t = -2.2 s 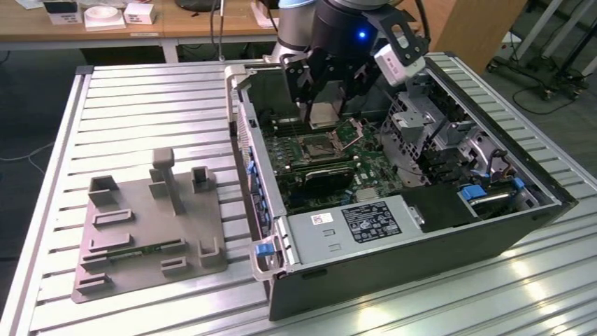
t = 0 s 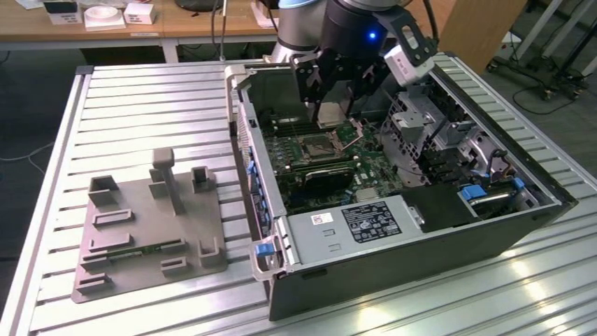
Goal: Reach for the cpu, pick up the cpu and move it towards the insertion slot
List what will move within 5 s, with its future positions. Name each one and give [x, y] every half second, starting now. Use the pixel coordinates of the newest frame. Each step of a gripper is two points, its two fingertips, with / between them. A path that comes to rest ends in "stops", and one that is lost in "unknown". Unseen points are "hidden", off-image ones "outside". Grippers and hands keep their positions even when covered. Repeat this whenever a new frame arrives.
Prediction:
square silver CPU: [330, 114] [332, 112] [333, 111] [334, 109] [336, 107] [336, 107] [336, 107] [335, 106] [333, 104] [331, 101] [329, 98]
gripper: [342, 115]/[315, 118] [345, 114]/[318, 117] [350, 113]/[323, 116] [348, 110]/[322, 113] [347, 108]/[321, 111] [347, 108]/[321, 111] [347, 108]/[321, 111] [346, 107]/[320, 110] [345, 105]/[319, 107] [343, 104]/[318, 106] [341, 99]/[316, 101]

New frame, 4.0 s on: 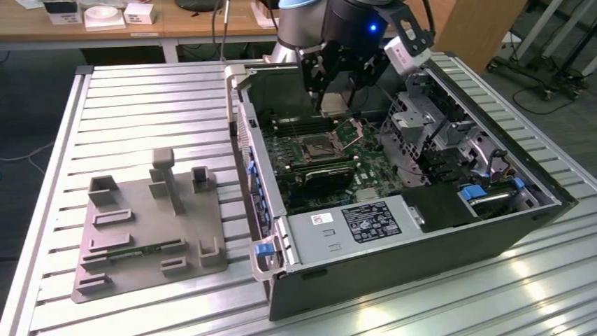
square silver CPU: [333, 104] [331, 101] [329, 98] [329, 98] [329, 98] [329, 97] [328, 96] [326, 93] [327, 90] [330, 87] [333, 86]
gripper: [345, 105]/[319, 107] [343, 104]/[318, 106] [341, 99]/[316, 101] [340, 98]/[315, 101] [340, 98]/[315, 100] [340, 97]/[315, 100] [339, 97]/[315, 99] [338, 94]/[313, 97] [338, 91]/[314, 93] [341, 88]/[318, 90] [344, 86]/[320, 88]

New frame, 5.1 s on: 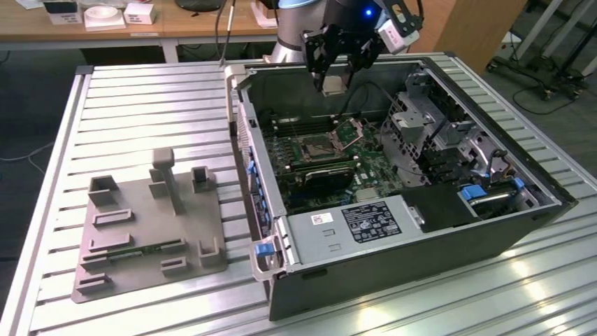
square silver CPU: [333, 86] [332, 85] [331, 83] [328, 80] [328, 80] [328, 80] [328, 79] [327, 78] stops
gripper: [344, 86]/[320, 88] [343, 85]/[320, 87] [341, 83]/[318, 85] [340, 81]/[317, 83] [339, 81]/[317, 82] [339, 81]/[317, 82] [339, 81]/[317, 82] [339, 80]/[316, 82] [337, 77]/[314, 78] stops

